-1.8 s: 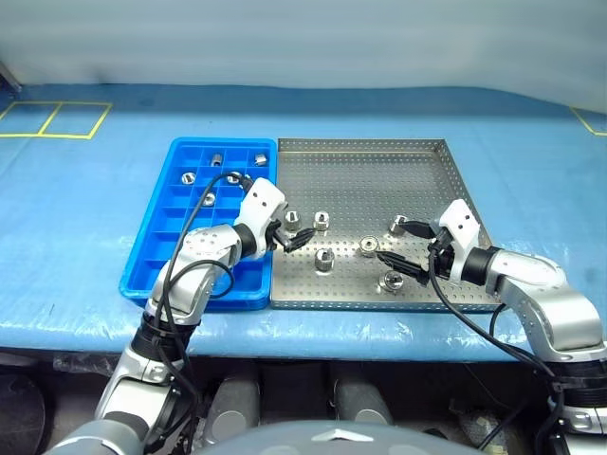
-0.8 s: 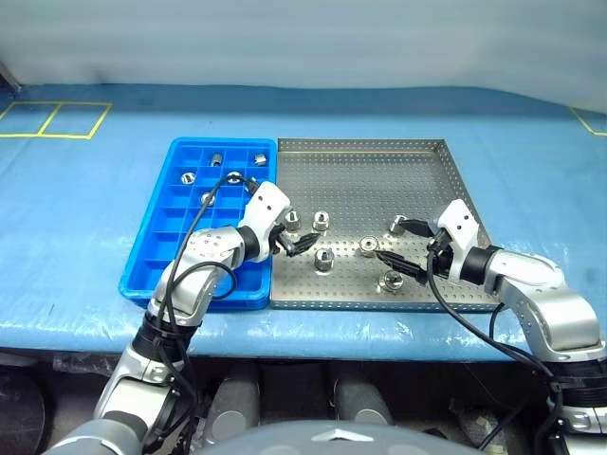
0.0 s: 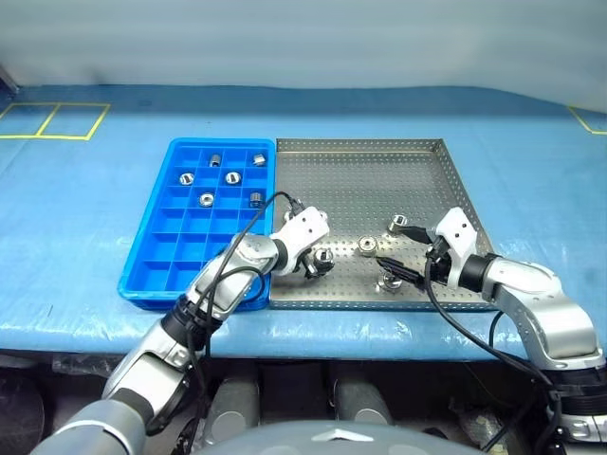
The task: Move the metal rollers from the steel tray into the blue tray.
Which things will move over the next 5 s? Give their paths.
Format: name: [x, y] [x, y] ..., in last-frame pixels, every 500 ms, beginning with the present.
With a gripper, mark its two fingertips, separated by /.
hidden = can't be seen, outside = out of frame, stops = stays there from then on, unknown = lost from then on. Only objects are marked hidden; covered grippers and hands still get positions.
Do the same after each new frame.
metal roller: [322, 259] [320, 257] [304, 226] hidden hidden hidden [172, 222] [169, 223] stops
metal roller: [290, 220] [288, 221] [289, 221] [297, 221] [304, 220] [304, 220] hidden hidden hidden hidden [319, 214]
metal roller: [320, 221] [318, 221] [319, 221] [326, 221] [332, 223] [333, 223] [325, 222] [317, 222] [314, 223] [309, 191] [321, 192]
metal roller: [367, 246] [365, 246] [366, 246] [373, 248] [380, 250] [380, 250] [372, 248] [367, 246] stops
metal roller: [390, 281] [388, 280] [389, 280] [395, 283] [401, 286] [402, 286] [395, 283] [389, 281] stops
left gripper: [314, 242]/[334, 264] [312, 245]/[330, 263] [297, 218]/[317, 232] [221, 205]/[241, 213] [172, 214]/[201, 218] [175, 191]/[220, 195] [271, 198]/[304, 205] [299, 209]/[325, 219] [307, 213]/[328, 222] [306, 175]/[319, 174] [320, 177]/[329, 170]
right gripper: [376, 258]/[396, 228] [374, 255]/[398, 226] [365, 254]/[388, 225] [351, 254]/[373, 225] [347, 253]/[369, 225] [350, 254]/[373, 226] [359, 256]/[383, 228] [362, 257]/[388, 230] [363, 257]/[389, 230] [348, 239]/[378, 217] [331, 223]/[363, 204]

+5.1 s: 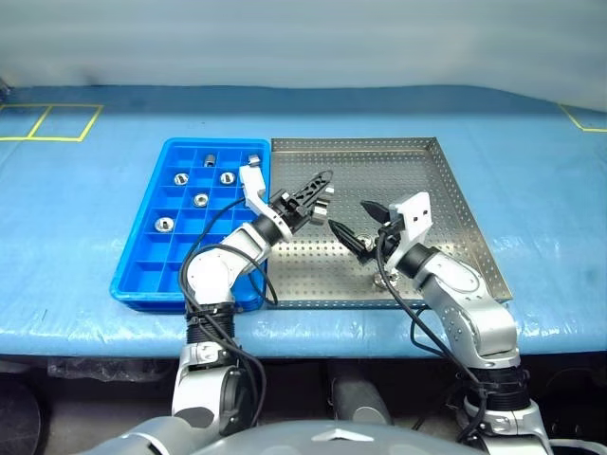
metal roller: [164, 225] [161, 226] [160, 227] [160, 227] [160, 227] [160, 227] [162, 226] [163, 226] [168, 223] [181, 217] [197, 209]
metal roller: [319, 214] [323, 209] [330, 209] [343, 213] [336, 213] [328, 212] hidden hidden [350, 213] [336, 216] [320, 218]
metal roller: [324, 194] [328, 189] [333, 189] [344, 197] [339, 196] [331, 195] [324, 199] [314, 208] [263, 223] [219, 253] [169, 293]
metal roller: [363, 245] [361, 244] [359, 244] hidden hidden hidden hidden [370, 238] [338, 228] [325, 233] [311, 236]
metal roller: [386, 278] [383, 277] [382, 277] [382, 277] [382, 277] [382, 277] [384, 276] [384, 275] [389, 276] [399, 282] [412, 292]
left gripper: [323, 180]/[332, 172] [325, 175]/[332, 170] [329, 176]/[336, 172] [339, 184]/[348, 181] [335, 183]/[344, 178] [329, 180]/[338, 173] [323, 184]/[331, 178] [312, 192]/[320, 186] [262, 206]/[279, 209] [214, 238]/[235, 238] [159, 282]/[184, 275]
right gripper: [328, 220]/[360, 202] [315, 221]/[342, 203] [311, 218]/[336, 202] [320, 213]/[342, 202] [317, 215]/[339, 206] [313, 218]/[333, 210] [339, 228]/[355, 219] [365, 237]/[377, 227] [338, 223]/[357, 206] [325, 226]/[342, 208] [311, 230]/[325, 210]

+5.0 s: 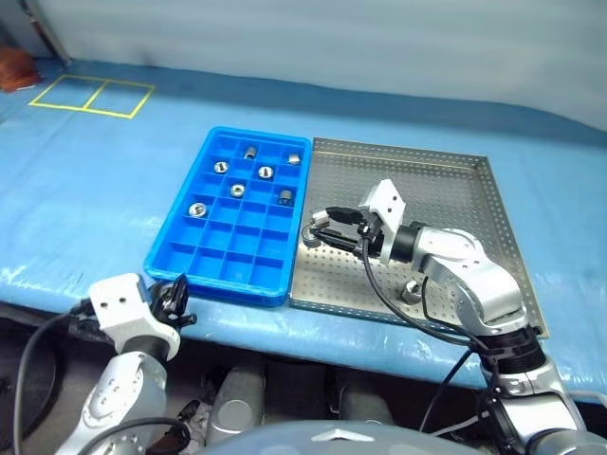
metal roller: [197, 209] [254, 196] [283, 193] [265, 196] [247, 199] [230, 202] [193, 212] [170, 223] stops
metal roller: [320, 218] [304, 223] [307, 224] [314, 221] [322, 218] [331, 203] [369, 150] [373, 150] [362, 157] [368, 146] [377, 135]
metal roller: [169, 293] [181, 274] [179, 237] hidden hidden hidden [177, 264] [157, 273] stops
metal roller: [311, 236] [297, 240] [299, 241] [305, 237] [312, 234] [320, 219] [340, 170] [344, 173] [349, 188] [358, 180] [365, 169]
metal roller: [412, 292] hidden hidden hidden hidden [441, 316] [411, 295] [392, 284] stops
metal roller: hidden [495, 280] [522, 304] hidden hidden hidden [427, 243] hidden hidden [400, 229] [400, 229]
left gripper: [159, 282]/[184, 275] [175, 262]/[197, 252] [172, 220]/[195, 213] [191, 213]/[219, 209] [210, 206]/[243, 204] [236, 198]/[272, 198] [296, 184]/[323, 184] [322, 181]/[346, 185] [339, 190]/[365, 198] [341, 189]/[368, 199] [327, 184]/[352, 192]
right gripper: [311, 230]/[325, 210] [297, 237]/[311, 216] [300, 239]/[314, 217] [306, 235]/[321, 214] [312, 231]/[328, 211] [321, 215]/[339, 197] [350, 161]/[373, 151] [355, 158]/[375, 151] [347, 164]/[366, 158] [357, 149]/[374, 147] [369, 134]/[384, 135]

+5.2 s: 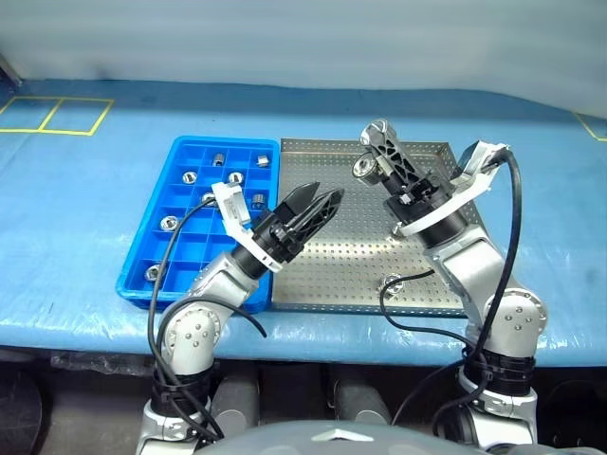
metal roller: [169, 224] [168, 224] [168, 224] [168, 224] [168, 224] [168, 224] [170, 223] [182, 217] [191, 214] stops
metal roller: [378, 134] [364, 142] [354, 148] [353, 150] [355, 154] [364, 169] [345, 199] [332, 209] [331, 207] [334, 204] [331, 201]
metal roller: [155, 273] [154, 273] [154, 273] [154, 273] [154, 273] [154, 273] [155, 272] hidden hidden hidden [172, 266]
metal roller: [367, 169] [355, 175] [346, 180] [346, 181] [344, 184] [333, 194] [299, 206] [245, 213] [220, 226] [215, 237] [214, 242]
metal roller: [391, 284] [391, 284] [391, 284] [391, 284] [391, 284] [394, 284] [395, 285] [405, 291] [411, 293] stops
left gripper: [320, 182]/[343, 190] [335, 184]/[361, 193] [331, 181]/[358, 186] [335, 181]/[358, 186] [337, 184]/[356, 187] [328, 191]/[341, 194] [292, 202]/[308, 208] [234, 211]/[255, 214] [208, 222]/[233, 223] [200, 227]/[233, 227] [205, 224]/[242, 226]
right gripper: [371, 131]/[385, 133] [355, 138]/[370, 141] [345, 143]/[361, 146] [344, 146]/[359, 149] [345, 152]/[361, 153] [347, 175]/[370, 170] [331, 207]/[352, 195] [319, 219]/[340, 202] [318, 217]/[338, 200] [321, 213]/[341, 198] [319, 210]/[338, 196]

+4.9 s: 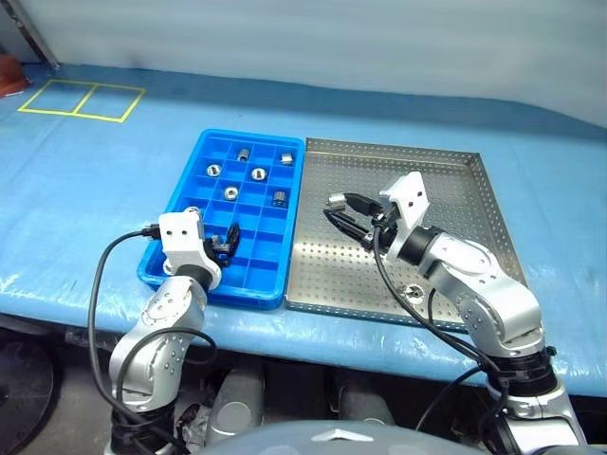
metal roller: [193, 213] [187, 215] [196, 211] [202, 209] [193, 214] [177, 220] [165, 225] [168, 224] [170, 222] [185, 216] [224, 203]
metal roller: [337, 202] [310, 198] [261, 201] [256, 204] [245, 214] [230, 221] [219, 224] [222, 224] hidden [238, 218] [267, 213]
metal roller: [173, 265] [168, 266] hidden hidden hidden [161, 272] [151, 278] [154, 276] [156, 275] hidden [203, 248]
metal roller: [214, 242] hidden [218, 240] [223, 239] [215, 242] [202, 247] [191, 251] [195, 249] [196, 249] [212, 241] [243, 231]
metal roller: [413, 295] [408, 293] hidden hidden hidden [400, 288] [390, 284] [386, 278] [355, 243] [280, 221] [256, 243]
metal roller: hidden hidden [430, 241] [435, 244] hidden hidden [397, 226] [401, 227] [403, 228] [421, 235] [455, 255]
left gripper: [197, 224]/[236, 224] [235, 225]/[267, 236] [234, 233]/[266, 245] [236, 233]/[269, 245] [286, 217]/[316, 233] [334, 213]/[361, 235] [336, 224]/[361, 248] [320, 227]/[346, 247] [286, 222]/[315, 237] [219, 233]/[250, 244] [186, 257]/[226, 265]
right gripper: [323, 210]/[343, 196] [301, 209]/[317, 193] [256, 213]/[270, 196] [251, 215]/[266, 198] [315, 222]/[337, 200] [366, 246]/[394, 224] [376, 278]/[401, 261] [370, 277]/[391, 266] [340, 245]/[359, 231] [262, 229]/[283, 209] [240, 250]/[255, 227]

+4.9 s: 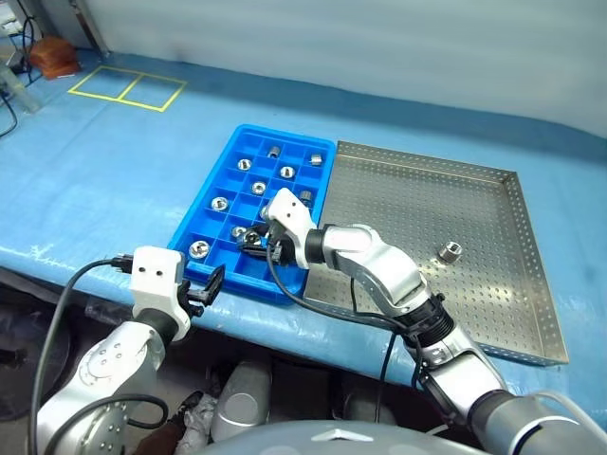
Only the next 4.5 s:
metal roller: [219, 204] [242, 199] [215, 208] [188, 216] [175, 221] [175, 221] [175, 221] [186, 216] [193, 212] [193, 212]
metal roller: [267, 213] hidden hidden [230, 221] [228, 222] [228, 222] [228, 222] [238, 219] [245, 217] [246, 217]
metal roller: [199, 249] [219, 242] [195, 254] [172, 266] [159, 273] [159, 273] [159, 273] [169, 267] [176, 262] [176, 262]
metal roller: [239, 232] [259, 228] [236, 236] [212, 243] [200, 247] [200, 247] [200, 247] [211, 243] hidden hidden
metal roller: [252, 239] [272, 258] hidden hidden hidden hidden hidden hidden hidden hidden
metal roller: [450, 252] [475, 268] hidden hidden hidden [409, 230] [368, 214] [299, 216] [272, 237] [272, 250]
left gripper: [184, 258]/[224, 265] [193, 254]/[233, 262] [245, 238]/[280, 250] [296, 222]/[327, 239] [314, 215]/[343, 234] [311, 216]/[340, 235] [283, 225]/[312, 242] [249, 242]/[280, 256] [242, 246]/[276, 260] [253, 237]/[285, 250]
right gripper: [240, 247]/[255, 227] [238, 261]/[256, 227] [312, 244]/[343, 223] [386, 227]/[430, 219] [410, 224]/[452, 220] [402, 231]/[429, 222] [359, 218]/[379, 207] [290, 221]/[309, 208] [268, 224]/[291, 206] [285, 210]/[315, 190]

